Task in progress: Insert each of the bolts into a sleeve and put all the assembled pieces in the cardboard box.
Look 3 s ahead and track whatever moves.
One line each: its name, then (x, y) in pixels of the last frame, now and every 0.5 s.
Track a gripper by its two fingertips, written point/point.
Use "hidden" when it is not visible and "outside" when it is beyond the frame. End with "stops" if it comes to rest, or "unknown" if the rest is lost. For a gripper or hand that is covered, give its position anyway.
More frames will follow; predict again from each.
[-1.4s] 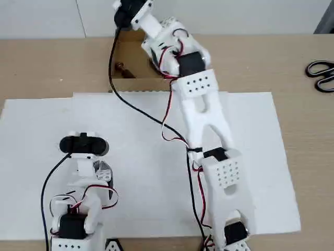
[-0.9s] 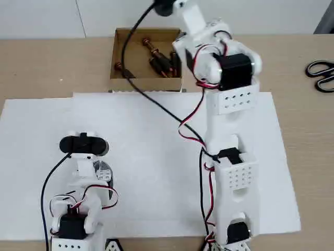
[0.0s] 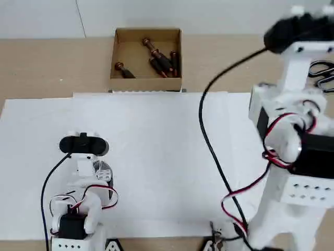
right gripper: (270, 89)/(260, 88) (244, 141)/(237, 140) (238, 155)/(232, 154) (236, 160)/(230, 159) (235, 164)/(229, 163) stops

